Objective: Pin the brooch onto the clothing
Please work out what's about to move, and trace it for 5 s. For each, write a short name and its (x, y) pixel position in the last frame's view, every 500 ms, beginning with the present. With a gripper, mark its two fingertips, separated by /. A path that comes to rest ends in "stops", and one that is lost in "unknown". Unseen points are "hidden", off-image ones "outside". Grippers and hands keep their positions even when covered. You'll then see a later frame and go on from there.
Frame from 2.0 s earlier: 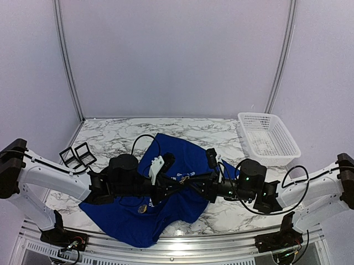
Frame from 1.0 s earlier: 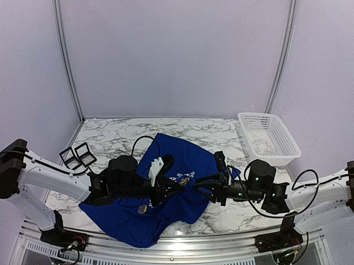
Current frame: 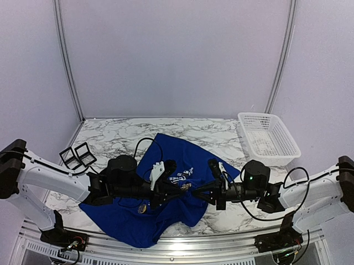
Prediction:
blue printed T-shirt: (160, 192) (161, 192) (162, 193) (162, 193) (162, 193) (163, 191) (162, 188) (162, 185) (162, 183) (163, 183) (165, 184)
sparkly metal brooch: (186, 187) (186, 198) (184, 207) (183, 214) (185, 216) (189, 210) (195, 202) (201, 193) (205, 191) (207, 193) (214, 199)
round badge: (142, 209) (144, 210) hidden hidden hidden hidden hidden (152, 195) stops
robot's left gripper: (184, 193)/(184, 193) (182, 199)/(183, 200) (181, 203)/(181, 206) (177, 201)/(178, 215) (175, 203)/(176, 224) (171, 199)/(175, 214) (143, 186)/(152, 196) (121, 171)/(132, 178) (109, 181)/(121, 184) (102, 191)/(116, 192) (97, 192)/(111, 189)
robot's right gripper: (192, 192)/(192, 192) (193, 201)/(193, 201) (193, 205)/(193, 205) (194, 206)/(194, 206) (197, 206)/(198, 204) (210, 173)/(213, 173) (207, 160)/(207, 160) (199, 134)/(201, 133) (208, 151)/(212, 149) (220, 200)/(228, 197) (236, 205)/(236, 205)

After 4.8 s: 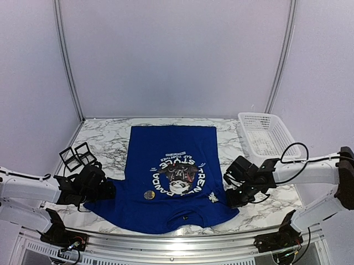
sparkly metal brooch: (213, 198) (216, 201) (215, 201) hidden hidden hidden hidden hidden hidden (207, 193) (206, 190)
round badge: (149, 195) (149, 196) (149, 196) (148, 195) (147, 194) (147, 194) (147, 194) (147, 193) (146, 191) stops
robot's left gripper: (100, 190)/(115, 189) (92, 192)/(108, 190) (122, 160)/(138, 163) (137, 163)/(152, 167) (136, 162)/(151, 167) (135, 162)/(150, 166) (135, 162)/(150, 166) (135, 162)/(150, 166) (132, 161)/(147, 164) (129, 160)/(143, 163) (127, 160)/(142, 162)
robot's right gripper: (229, 205)/(230, 205) (237, 206)/(242, 206) (221, 177)/(227, 176) (212, 188)/(212, 188) (178, 202)/(183, 199) (184, 184)/(191, 181) (210, 203)/(217, 198) (211, 193)/(211, 193) (237, 180)/(237, 180) (237, 161)/(237, 161) (222, 156)/(222, 156)

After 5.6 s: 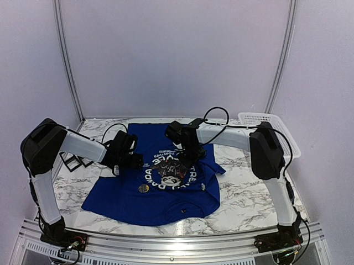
blue printed T-shirt: (158, 178) (158, 178) (158, 178) (158, 178) (158, 178) (160, 178) (164, 179) (165, 180) stops
sparkly metal brooch: (203, 187) (203, 187) (203, 187) (203, 187) (203, 187) (204, 187) (206, 192) (206, 194) (206, 194) (208, 189) (208, 189)
robot's left gripper: (127, 160)/(142, 162) (127, 160)/(142, 162) (119, 154)/(135, 157) (118, 157)/(134, 160) (117, 157)/(133, 161) (117, 157)/(133, 161) (117, 160)/(133, 164) (116, 158)/(132, 161) (120, 186)/(132, 189) (111, 202)/(122, 204) (124, 200)/(134, 206)
robot's right gripper: (190, 164)/(197, 157) (224, 155)/(234, 155) (223, 167)/(230, 170) (222, 168)/(226, 170) (221, 174)/(223, 175) (232, 173)/(232, 173) (256, 186)/(256, 186) (264, 175)/(269, 177) (240, 177)/(240, 177) (237, 169)/(237, 169) (205, 173)/(205, 173)

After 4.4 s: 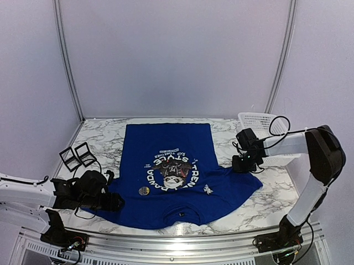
blue printed T-shirt: (166, 181) (166, 181) (166, 186) (166, 190) (166, 190) (166, 189) stops
sparkly metal brooch: (208, 189) (208, 189) hidden hidden (207, 203) (207, 199) stops
round badge: (144, 191) (144, 192) (143, 197) (142, 202) (142, 201) (144, 201) (144, 200) (144, 200) (143, 198) stops
robot's left gripper: (112, 202)/(124, 203) (121, 197)/(132, 202) (135, 217)/(144, 225) (124, 228)/(135, 238) (100, 184)/(114, 184) (86, 193)/(101, 188) (73, 189)/(92, 181) (118, 147)/(125, 148) (128, 146)/(133, 148) (125, 143)/(132, 146) (98, 110)/(119, 115)
robot's right gripper: (237, 170)/(237, 170) (214, 165)/(214, 165) (190, 225)/(190, 225) (190, 236)/(190, 236) (209, 159)/(209, 159) (209, 155)/(209, 155) (208, 150)/(208, 150) (211, 175)/(211, 175) (229, 211)/(229, 211) (232, 204)/(232, 204) (239, 130)/(254, 131)

